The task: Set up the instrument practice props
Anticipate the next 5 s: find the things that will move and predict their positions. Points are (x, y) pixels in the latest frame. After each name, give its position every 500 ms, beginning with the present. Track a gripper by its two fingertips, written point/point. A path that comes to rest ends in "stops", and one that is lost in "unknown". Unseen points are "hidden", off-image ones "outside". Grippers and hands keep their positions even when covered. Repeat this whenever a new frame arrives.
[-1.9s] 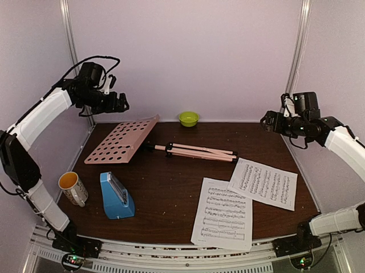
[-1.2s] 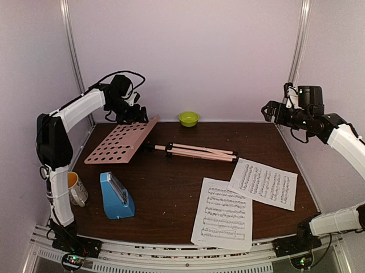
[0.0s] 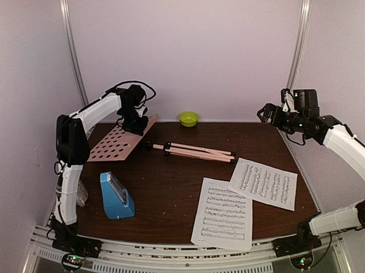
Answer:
pink music stand: (148, 143) (144, 133) (145, 94) (164, 75) (183, 73) (185, 78) (184, 77) (183, 76) (188, 78) (204, 75) (215, 64)
robot's left gripper: (141, 135)/(142, 135) (137, 125)/(137, 125) (142, 85)/(142, 85) (168, 74)/(168, 74) (180, 78)/(180, 79) (180, 84)/(180, 84) (176, 85)/(176, 86) (174, 82)/(174, 82) (165, 43)/(175, 63) (128, 53)/(147, 71) (162, 112)/(178, 123)
robot's right gripper: (258, 113)/(276, 121) (256, 113)/(274, 121) (249, 111)/(267, 118) (216, 111)/(233, 114) (189, 101)/(201, 104) (187, 103)/(196, 106) (181, 101)/(185, 103) (179, 101)/(180, 100) (183, 105)/(185, 105) (196, 100)/(198, 101) (210, 76)/(213, 77)

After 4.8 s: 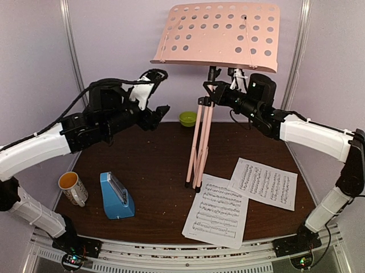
pink music stand: (214, 66) (218, 61) (217, 64) (226, 65) (234, 65) (236, 66) (235, 69) (232, 71) (226, 73) (200, 76) (180, 79)
robot's left gripper: (151, 95)/(168, 108) (179, 127)/(192, 135) (185, 124)/(198, 129) (189, 123)/(202, 128) (192, 120)/(205, 125) (194, 121)/(207, 127) (196, 120)/(205, 125) (199, 124)/(201, 126) (186, 126)/(188, 128) (165, 120)/(176, 134) (150, 127)/(162, 140)
robot's right gripper: (206, 83)/(209, 83) (210, 74)/(213, 75) (208, 79)/(212, 79) (215, 78)/(220, 79) (220, 76)/(225, 77) (221, 78)/(225, 80) (220, 77)/(225, 78) (218, 77)/(223, 78) (214, 74)/(218, 75) (191, 82)/(195, 82) (170, 90)/(175, 88)

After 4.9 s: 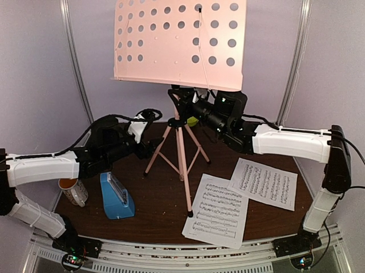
pink music stand: (180, 78) (182, 83) (186, 85) (186, 85) (186, 85) (186, 85) (182, 81) (180, 79) (178, 76) (180, 73) (183, 70)
robot's left gripper: (150, 126)/(163, 139) (153, 134)/(163, 147) (158, 136)/(168, 149) (162, 135)/(170, 146) (166, 135)/(173, 145) (171, 139)/(173, 143) (170, 136)/(172, 138) (170, 135)/(172, 138) (169, 134)/(171, 136) (174, 127)/(176, 129) (176, 121)/(178, 123)
robot's right gripper: (172, 89)/(176, 88) (174, 95)/(178, 93) (175, 99)/(193, 91) (190, 118)/(208, 109) (184, 148)/(201, 138) (182, 154)/(196, 147) (186, 150)/(199, 144) (185, 149)/(189, 147) (187, 145)/(190, 144) (194, 136)/(197, 134) (196, 128)/(199, 127)

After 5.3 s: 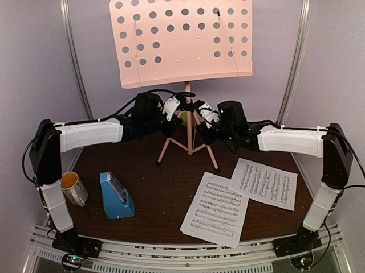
pink music stand: (185, 68) (190, 68) (194, 68) stops
sheet music page: (216, 210) (216, 210) (217, 212) (220, 217) stops
robot's left gripper: (179, 119)/(181, 121) (181, 120)/(183, 121) (183, 120)/(185, 122) (183, 122)/(184, 124) (180, 119)/(184, 124) (167, 116)/(177, 126) (156, 128)/(166, 137) (154, 142)/(163, 151) (187, 159)/(198, 162) (213, 179)/(226, 178) (213, 190)/(226, 186)
robot's right gripper: (199, 126)/(201, 124) (200, 127)/(202, 125) (201, 128)/(204, 127) (200, 131)/(203, 129) (199, 131)/(205, 128) (217, 124)/(233, 123) (231, 159)/(247, 163) (233, 169)/(247, 175) (237, 187)/(248, 191) (250, 173)/(260, 178) (246, 178)/(253, 182)

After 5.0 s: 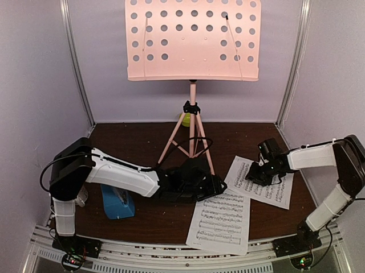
sheet music page: (220, 217) (219, 218) (216, 220) (214, 221) (211, 221) (210, 222) (208, 222) stops
sheet music page: (260, 182) (253, 185) (250, 189) (250, 189) (250, 191) (249, 192) (249, 192) (250, 193) (254, 195) stops
robot's left gripper: (213, 191)/(226, 186) (213, 195)/(225, 188) (212, 199)/(223, 192) (218, 194)/(231, 185) (217, 188)/(230, 177) (213, 189)/(224, 181) (208, 190)/(219, 183) (218, 186)/(228, 182) (211, 187)/(222, 184) (229, 173)/(241, 174) (229, 180)/(241, 184)
robot's right gripper: (246, 178)/(253, 182) (241, 184)/(247, 187) (238, 188)/(243, 191) (237, 189)/(242, 191) (237, 190)/(242, 192) (236, 190)/(242, 192) (237, 190)/(242, 192) (237, 190)/(242, 192) (246, 180)/(258, 185) (280, 170)/(293, 179) (289, 177)/(300, 186)

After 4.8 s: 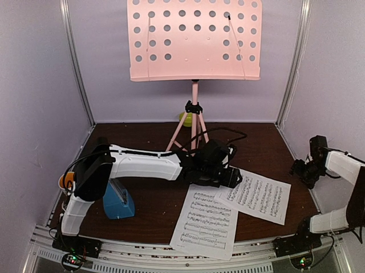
sheet music page: (206, 221) (206, 221) (206, 221) (206, 221) (206, 221) (206, 221) (206, 221) (204, 221) (200, 224) stops
sheet music page: (254, 195) (254, 195) (252, 195) (252, 193) (251, 195) (251, 202) (251, 202) (248, 204) (244, 205) stops
robot's left gripper: (229, 177)/(241, 181) (228, 183)/(239, 186) (225, 183)/(236, 186) (225, 183)/(236, 186) (221, 186)/(231, 187) (219, 186)/(229, 187) (219, 185)/(229, 187) (212, 171)/(226, 179) (232, 202)/(237, 222) (218, 200)/(224, 216) (214, 197)/(221, 212)
robot's right gripper: (289, 174)/(302, 183) (285, 181)/(293, 188) (282, 179)/(289, 186) (280, 177)/(285, 182) (278, 180)/(281, 184) (278, 179)/(286, 188) (269, 179)/(277, 187) (262, 185)/(270, 191) (258, 188)/(266, 193) (251, 192)/(259, 197) (237, 192)/(249, 203)

